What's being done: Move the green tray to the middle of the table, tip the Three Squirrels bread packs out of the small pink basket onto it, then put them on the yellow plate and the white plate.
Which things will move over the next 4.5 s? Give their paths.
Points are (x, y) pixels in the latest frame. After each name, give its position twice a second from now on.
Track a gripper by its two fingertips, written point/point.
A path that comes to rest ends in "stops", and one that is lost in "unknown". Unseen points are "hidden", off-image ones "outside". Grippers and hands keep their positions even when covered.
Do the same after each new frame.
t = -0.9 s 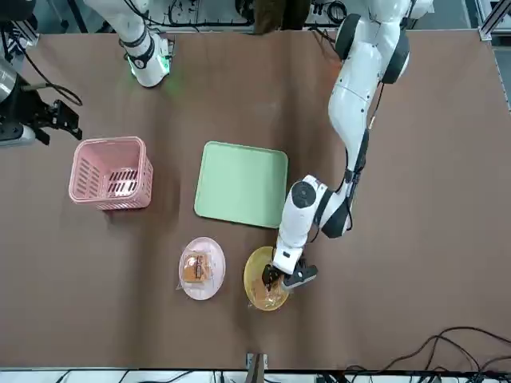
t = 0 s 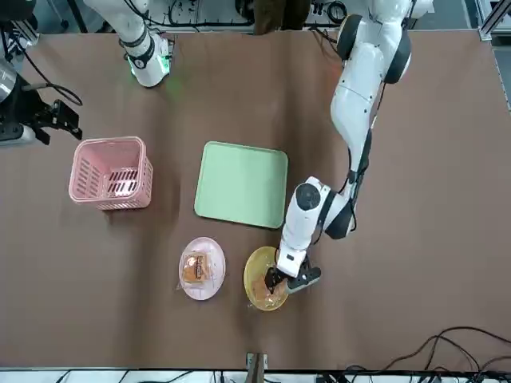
left gripper: (48, 144)/(81, 138) (49, 142)/(82, 137) (50, 142)/(82, 137) (50, 142)/(82, 136) (50, 142)/(82, 136) (51, 142)/(83, 136) (51, 142)/(83, 136) (45, 142)/(77, 137) (29, 133)/(64, 129) (37, 130)/(70, 132)
right gripper: (271, 291)/(287, 289) (271, 292)/(287, 290) (272, 293)/(288, 290) (274, 295)/(290, 292) (274, 295)/(291, 292) (273, 294)/(291, 291) (279, 287)/(298, 291) (323, 273)/(354, 294) (414, 215)/(454, 217) (444, 170)/(481, 168)

